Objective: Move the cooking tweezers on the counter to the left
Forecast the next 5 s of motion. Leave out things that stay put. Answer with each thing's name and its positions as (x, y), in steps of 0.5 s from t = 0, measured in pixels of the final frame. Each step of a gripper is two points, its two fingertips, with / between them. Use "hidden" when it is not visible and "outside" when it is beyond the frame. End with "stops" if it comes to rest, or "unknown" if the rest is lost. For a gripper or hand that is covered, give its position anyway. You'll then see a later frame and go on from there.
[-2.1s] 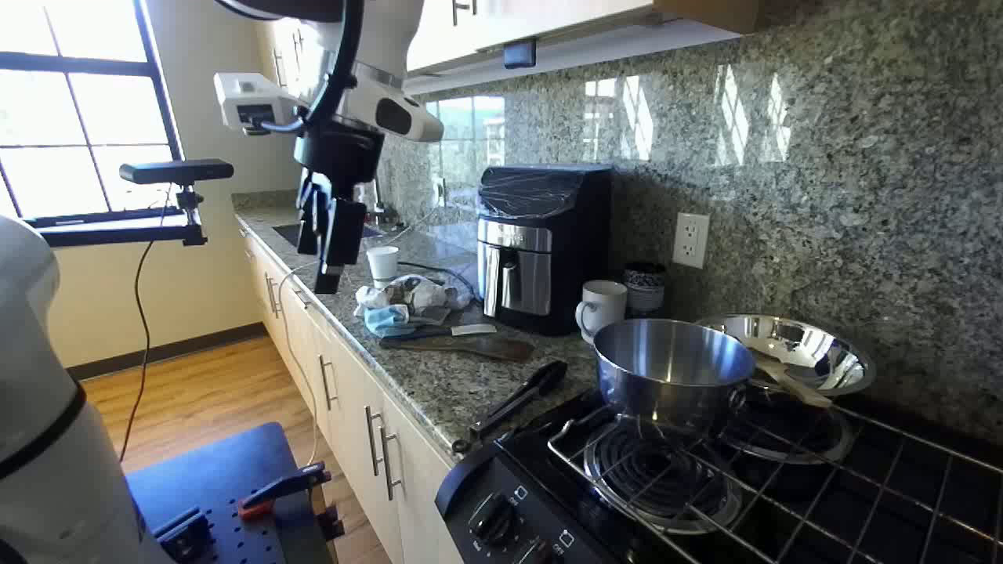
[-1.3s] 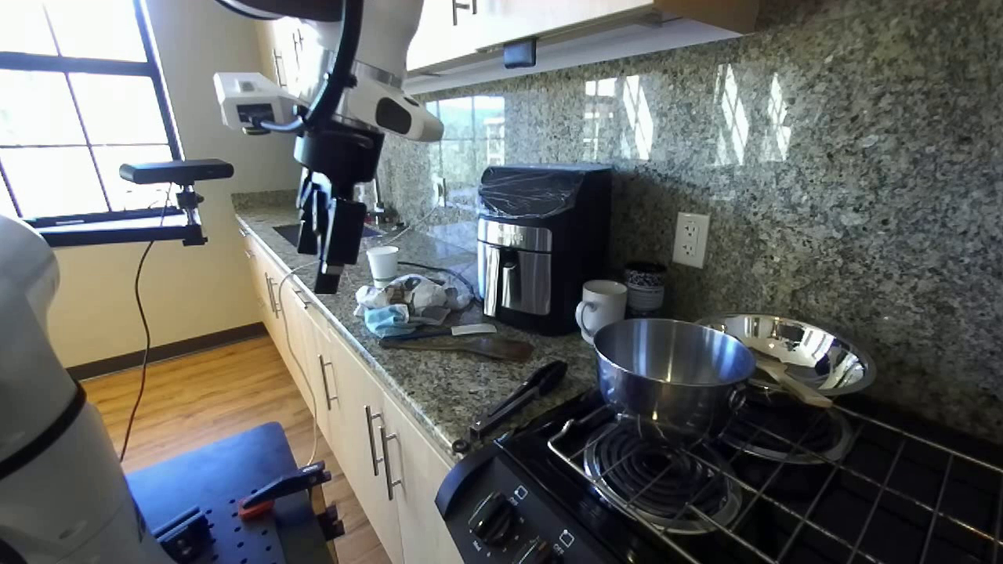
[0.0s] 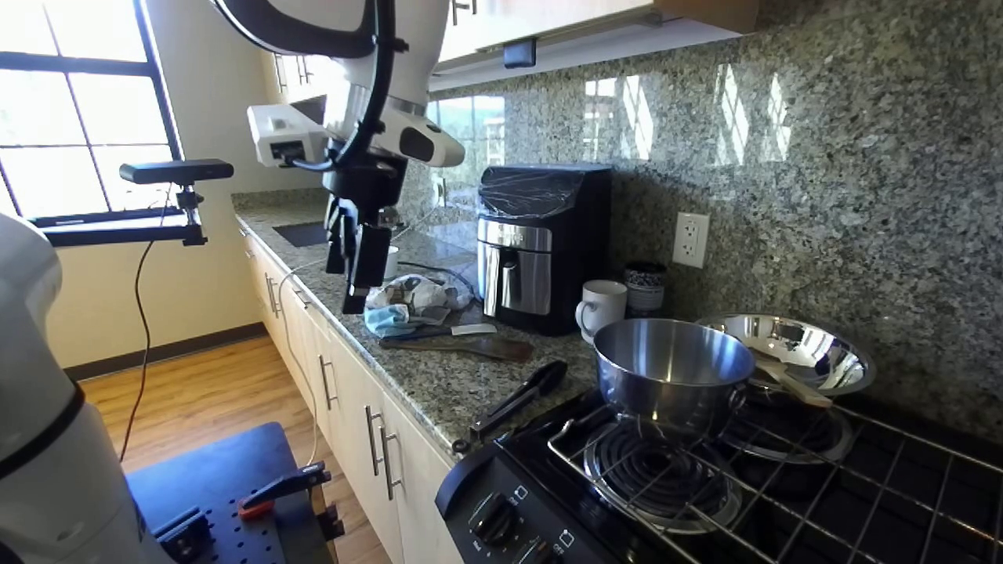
gripper: (354, 310)/(337, 273) (391, 343)/(373, 305) (424, 386)/(405, 346) (445, 415)/(421, 374) (460, 399)/(434, 361) (461, 402)/(435, 364) (480, 418)/(450, 384) (502, 443)/(469, 411) (510, 443)/(475, 413) (513, 430)/(478, 404) (518, 425)/(482, 399)

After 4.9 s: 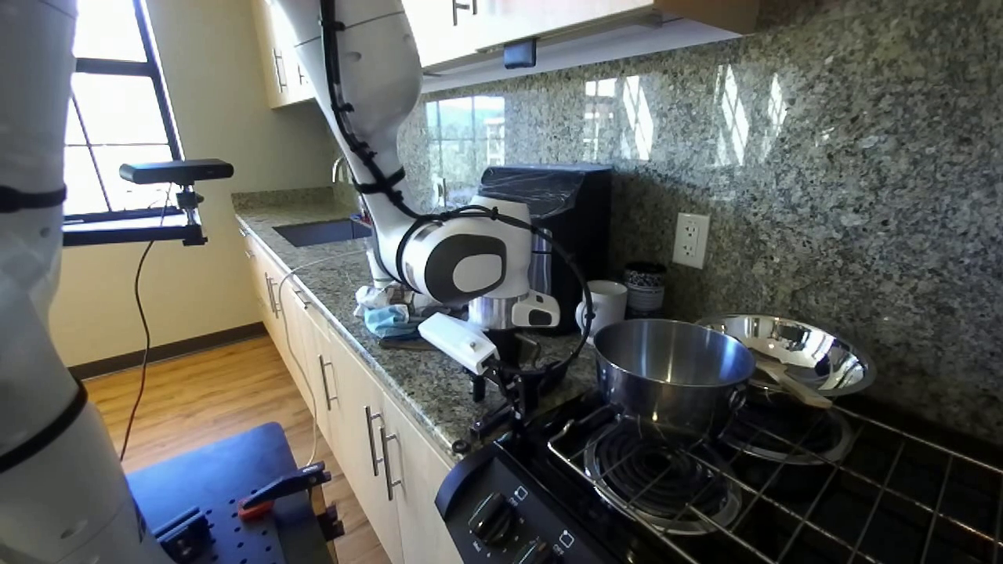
black cooking tongs: (516, 401) (516, 401) (515, 400) (514, 398) (514, 394) (511, 365) (496, 341) (468, 335) (443, 329) (433, 326) (430, 323)
gripper: (517, 426)/(481, 400) (523, 419)/(487, 394) (519, 419)/(493, 400) (515, 414)/(503, 405) (514, 411)/(502, 403) (515, 377)/(503, 370) (502, 350)/(490, 344) (472, 342)/(460, 337) (448, 340)/(435, 336) (437, 336)/(422, 332) (439, 331)/(424, 328)

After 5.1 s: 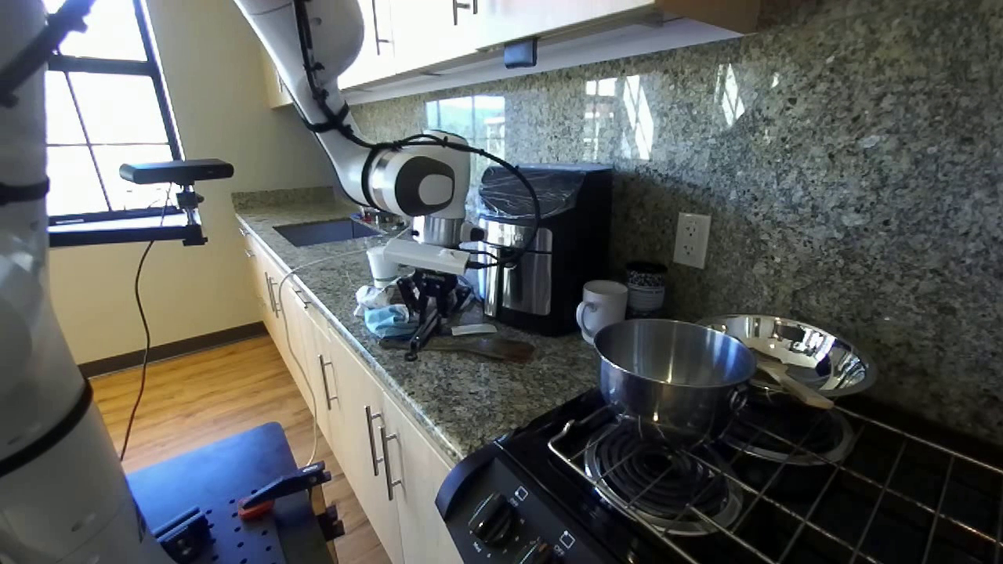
black cooking tongs: (429, 323) (434, 332) (436, 334) (436, 341) (437, 348) stops
gripper: (439, 332)/(424, 329) (441, 342)/(427, 339) (443, 343)/(429, 340) (454, 342)/(423, 335) (462, 340)/(420, 331) (467, 327)/(426, 317) (479, 300)/(438, 289) (493, 302)/(457, 286) (502, 316)/(472, 299) (504, 321)/(475, 304) (502, 324)/(474, 307)

